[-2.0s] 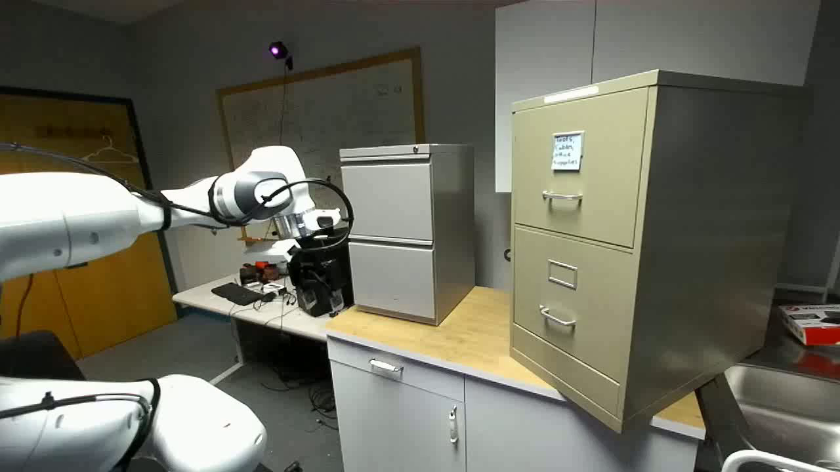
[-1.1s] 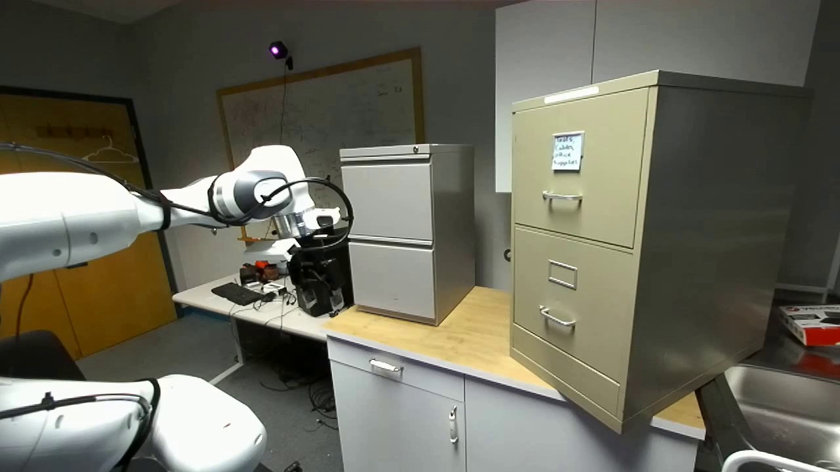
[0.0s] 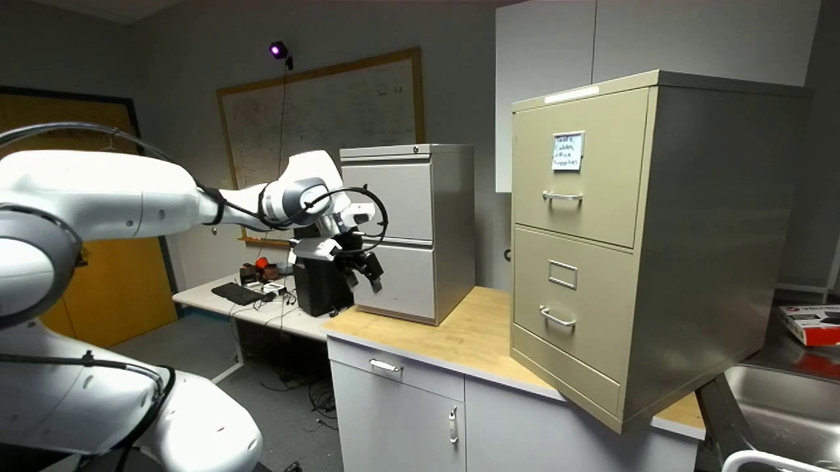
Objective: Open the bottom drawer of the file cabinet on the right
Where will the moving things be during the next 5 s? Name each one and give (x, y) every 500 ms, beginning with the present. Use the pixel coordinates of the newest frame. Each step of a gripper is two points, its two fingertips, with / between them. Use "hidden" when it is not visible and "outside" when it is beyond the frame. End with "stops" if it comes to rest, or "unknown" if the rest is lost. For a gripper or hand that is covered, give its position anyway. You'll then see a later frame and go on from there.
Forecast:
gripper: (378, 290)/(356, 285) (442, 293)/(424, 282) (505, 303)/(490, 287) (549, 313)/(538, 294) (559, 321)/(551, 302) (567, 322)/(561, 302) (567, 322)/(561, 302) (568, 322)/(562, 302) (562, 334)/(554, 318) (563, 332)/(554, 318) (558, 327)/(554, 318)

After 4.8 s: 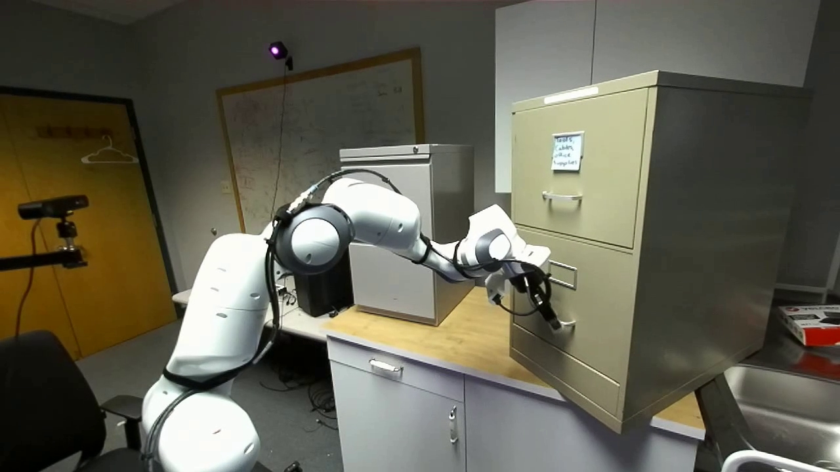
beige file cabinet drawer: (571, 302) (571, 302) (571, 302) (571, 302) (571, 302) (571, 302) (571, 302) (569, 303) (558, 310) (543, 317) (527, 324)
gripper: (560, 328)/(554, 318) (555, 326)/(552, 317) (552, 324)/(551, 317) (552, 325)/(551, 317) (552, 325)/(551, 317) (552, 325)/(551, 316) (552, 325)/(552, 316) (552, 325)/(552, 316) (532, 335)/(533, 326) (495, 352)/(499, 342) (462, 364)/(467, 353)

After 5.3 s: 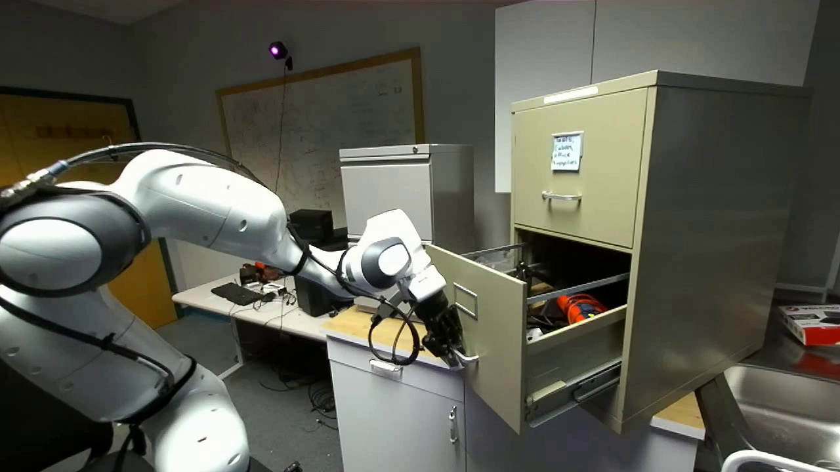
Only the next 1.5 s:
gripper: (457, 366)/(462, 355) (450, 373)/(459, 356) (440, 382)/(458, 356) (427, 377)/(451, 351)

